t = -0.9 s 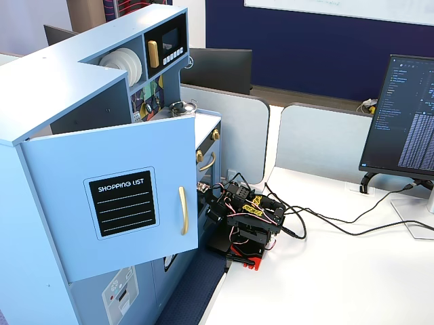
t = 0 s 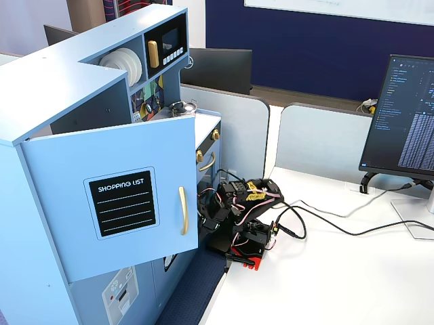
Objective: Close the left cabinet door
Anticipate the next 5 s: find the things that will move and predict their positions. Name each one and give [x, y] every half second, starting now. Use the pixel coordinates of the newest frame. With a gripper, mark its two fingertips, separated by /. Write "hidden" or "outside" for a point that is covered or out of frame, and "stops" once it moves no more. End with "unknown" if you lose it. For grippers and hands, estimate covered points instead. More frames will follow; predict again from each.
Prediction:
light blue cabinet door with shopping list: [118, 196] [118, 196] [118, 196] [118, 196] [116, 193] [107, 184] [95, 179] [89, 176] stops
black robot gripper: [192, 240]/[198, 244] [213, 255]/[222, 260] [211, 268]/[222, 271] [198, 272]/[209, 275] [184, 267]/[193, 273] [154, 239]/[161, 245] [139, 213]/[142, 220] [134, 201]/[136, 208] [151, 205]/[153, 211] [178, 216]/[180, 220] [204, 227]/[207, 229]

